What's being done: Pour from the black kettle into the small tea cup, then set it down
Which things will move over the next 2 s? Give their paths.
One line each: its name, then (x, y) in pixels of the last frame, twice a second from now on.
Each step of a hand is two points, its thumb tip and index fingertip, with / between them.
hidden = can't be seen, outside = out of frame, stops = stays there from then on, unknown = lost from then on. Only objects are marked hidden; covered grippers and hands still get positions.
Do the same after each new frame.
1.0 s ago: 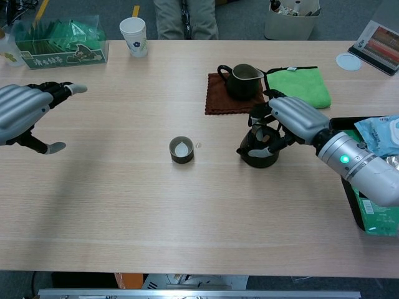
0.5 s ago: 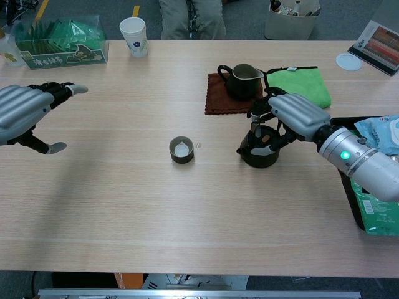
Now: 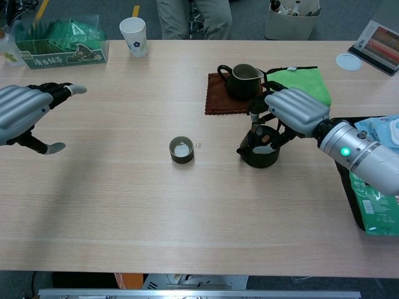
left robot hand: (65, 145)/(86, 90) (61, 140)/(81, 83) (55, 132)/(72, 72) (15, 115)/(13, 53) outside
right robot hand: (253, 150)/(259, 132) (266, 145)/(254, 103) (287, 135)/(264, 71) outside outside

